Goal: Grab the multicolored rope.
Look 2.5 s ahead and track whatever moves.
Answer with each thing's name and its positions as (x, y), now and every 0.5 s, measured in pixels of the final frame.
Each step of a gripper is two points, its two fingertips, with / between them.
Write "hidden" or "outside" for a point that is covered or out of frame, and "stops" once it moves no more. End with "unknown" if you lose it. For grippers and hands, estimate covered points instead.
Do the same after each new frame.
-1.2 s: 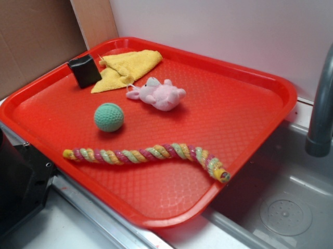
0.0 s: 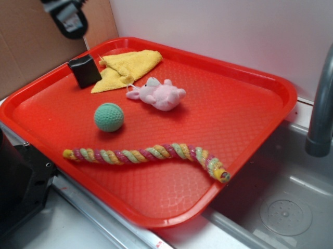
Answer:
robot's right gripper: (82, 22)/(93, 40) (145, 72)/(154, 96) (163, 129)/(169, 162) (170, 152)/(177, 185) (176, 155)/(180, 173) (161, 142)/(165, 154)

